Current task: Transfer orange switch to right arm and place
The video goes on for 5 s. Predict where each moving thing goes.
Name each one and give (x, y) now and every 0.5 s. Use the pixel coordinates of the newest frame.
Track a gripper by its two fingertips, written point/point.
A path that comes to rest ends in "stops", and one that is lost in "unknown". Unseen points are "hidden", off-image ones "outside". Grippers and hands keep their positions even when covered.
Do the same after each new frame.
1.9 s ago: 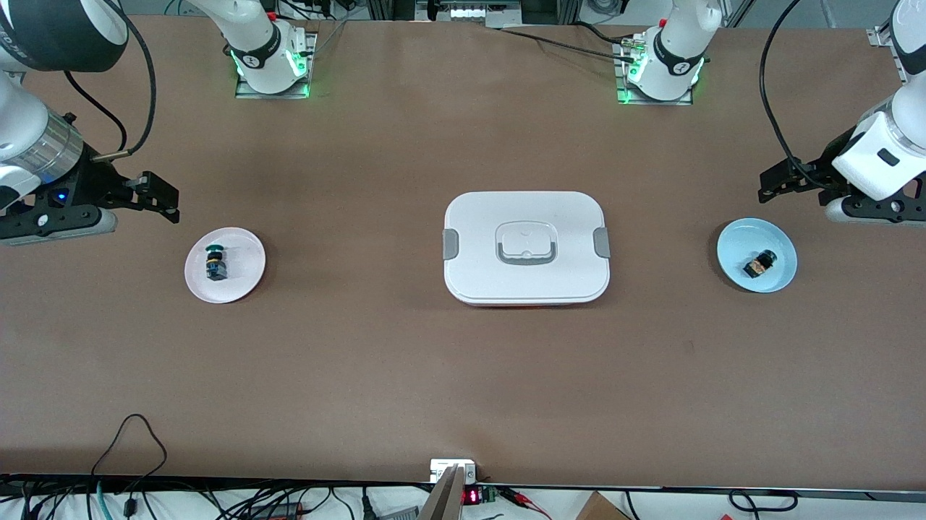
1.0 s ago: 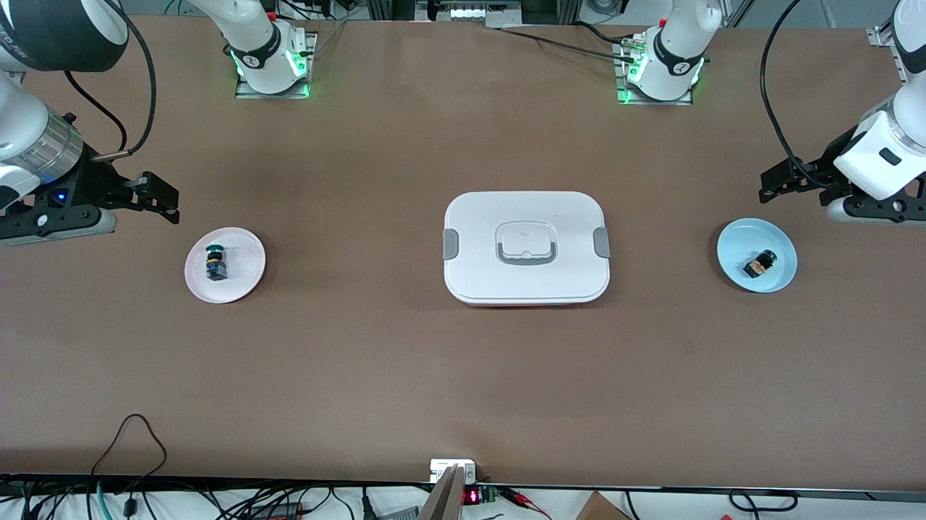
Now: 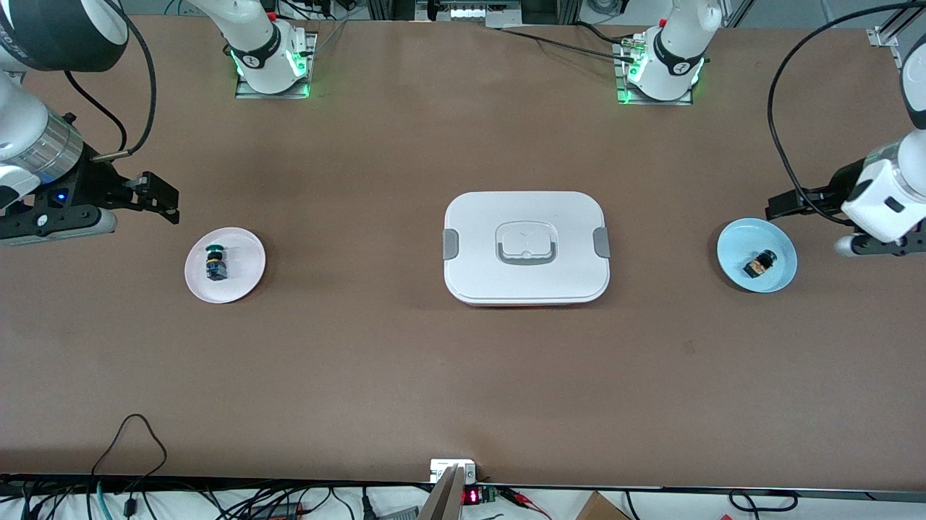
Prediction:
orange and black switch: (760, 264) (760, 264) (760, 264) (760, 264) (760, 264) (760, 264) (760, 264) (760, 264) (771, 265) (762, 268) (737, 275)
robot's left gripper: (768, 214)/(820, 211) (791, 225)/(832, 204) (789, 249)/(822, 226) (755, 272)/(784, 251) (750, 273)/(778, 252) (749, 270)/(776, 248) (746, 275)/(772, 254) (747, 273)/(767, 257) (759, 271)/(781, 255) (755, 272)/(779, 264) (728, 278)/(746, 284)

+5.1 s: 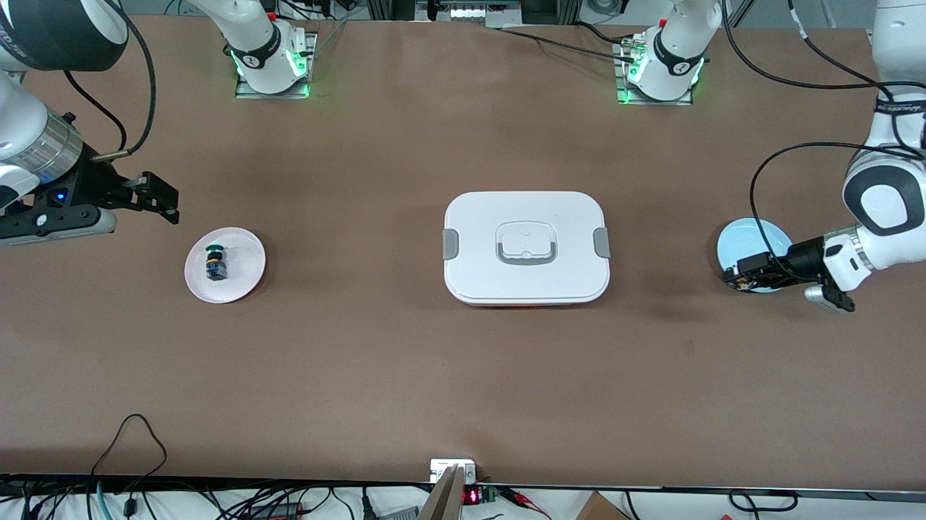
orange and black switch: (734, 276) (686, 277) (628, 268) (570, 260) (525, 259) (510, 260) stops
robot's left gripper: (724, 279)/(741, 286) (673, 270)/(679, 292) (617, 249)/(616, 282) (563, 238)/(559, 278) (505, 235)/(502, 276) (501, 238)/(498, 278) stops
robot's right gripper: (117, 228)/(175, 220) (116, 228)/(175, 219) (136, 227)/(188, 204) (258, 231)/(284, 203) (377, 222)/(392, 211) (428, 246)/(436, 250) (482, 243)/(497, 255) (500, 240)/(511, 258) (511, 239)/(523, 254) (519, 240)/(528, 251) (524, 243)/(529, 250)

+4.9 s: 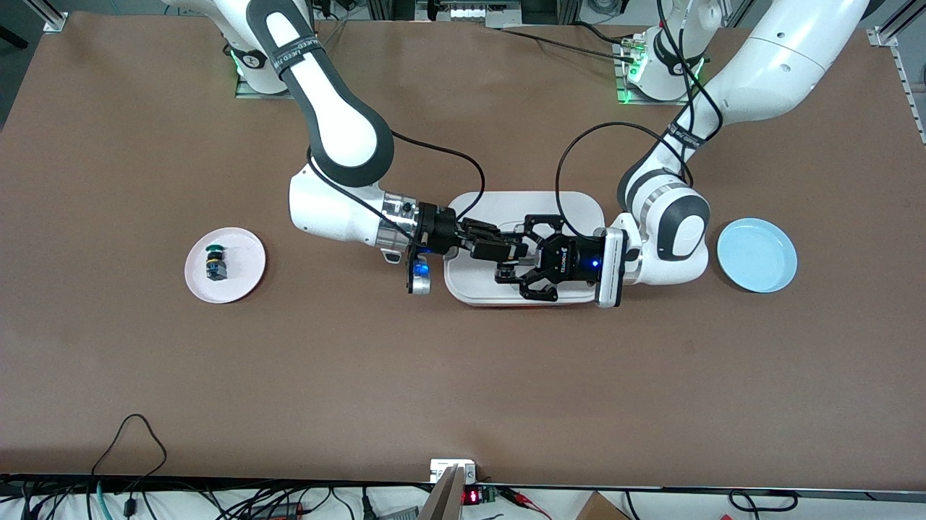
orange and black switch: (506, 260) (501, 259) (501, 259) (501, 259) (501, 259) (500, 260) (499, 260) (488, 263) (481, 266) (457, 273) (426, 275)
robot's left gripper: (498, 237)/(496, 278) (494, 235)/(491, 275) (493, 235)/(490, 276) (493, 236)/(490, 277) (493, 236)/(490, 277) (493, 236)/(490, 278) (493, 236)/(490, 278) (495, 236)/(492, 281) (517, 244)/(514, 297) (598, 248)/(587, 297) (657, 245)/(649, 289)
robot's right gripper: (523, 243)/(529, 250) (528, 246)/(529, 248) (528, 248)/(529, 249) (528, 248)/(529, 249) (528, 248)/(529, 249) (528, 249)/(529, 250) (528, 249)/(529, 250) (526, 251)/(527, 252) (517, 260)/(518, 261) (498, 272)/(499, 273) (459, 264)/(460, 265)

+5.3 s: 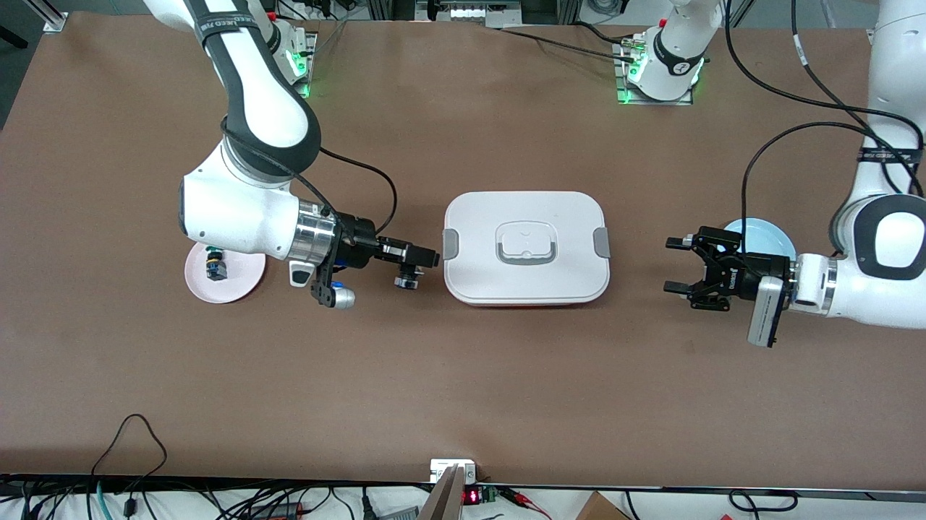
orange and black switch: (409, 270) (350, 267) (290, 264) (248, 261) (238, 260) (232, 259) (235, 257) stops
robot's left gripper: (665, 243)/(663, 283) (707, 226)/(722, 264) (761, 230)/(794, 262) (760, 233)/(801, 260) (760, 233)/(801, 260) (759, 233)/(801, 260) (767, 243)/(815, 265) (766, 246)/(820, 260) (753, 243)/(809, 255) (766, 228)/(822, 232) (760, 202)/(816, 206)
robot's right gripper: (440, 260)/(441, 261) (377, 261)/(379, 261) (307, 254)/(310, 254) (243, 257)/(246, 257) (234, 261)/(237, 261) (230, 264)/(233, 264) (239, 260)/(242, 260) (242, 252)/(246, 252) (233, 252)/(254, 251) (217, 255)/(255, 253) (186, 270)/(229, 268)

